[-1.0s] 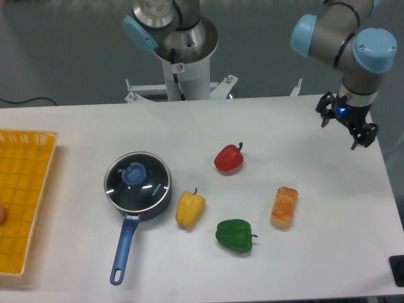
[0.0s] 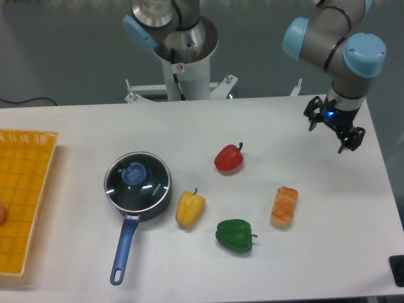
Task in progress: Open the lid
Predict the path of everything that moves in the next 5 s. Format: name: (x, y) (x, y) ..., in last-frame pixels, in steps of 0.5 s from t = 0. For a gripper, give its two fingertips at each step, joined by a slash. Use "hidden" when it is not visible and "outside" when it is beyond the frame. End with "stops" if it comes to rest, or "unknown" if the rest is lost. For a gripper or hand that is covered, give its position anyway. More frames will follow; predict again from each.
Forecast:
gripper: (341, 150)/(314, 129) (301, 163)/(272, 143) (257, 164)/(231, 144) (232, 158)/(207, 138) (205, 157)/(181, 137) (186, 164)/(164, 143) (160, 179)/(145, 153) (154, 187)/(143, 159) (143, 187)/(134, 158) stops

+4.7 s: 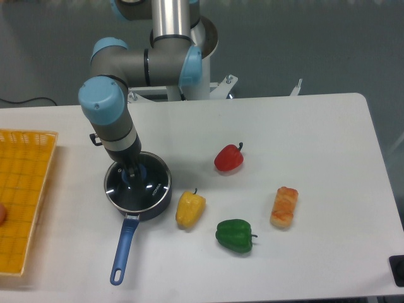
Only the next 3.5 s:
glass pot lid with blue knob: (138, 181) (138, 181) (138, 181) (138, 181) (137, 181) (136, 180) (138, 178) (149, 175)
gripper: (140, 187)/(132, 158) (140, 189)/(132, 160) (140, 189)/(133, 161) (140, 188)/(134, 165) (140, 187)/(135, 168) (139, 186)/(134, 168) (138, 185)/(134, 167) (151, 181)/(144, 162)

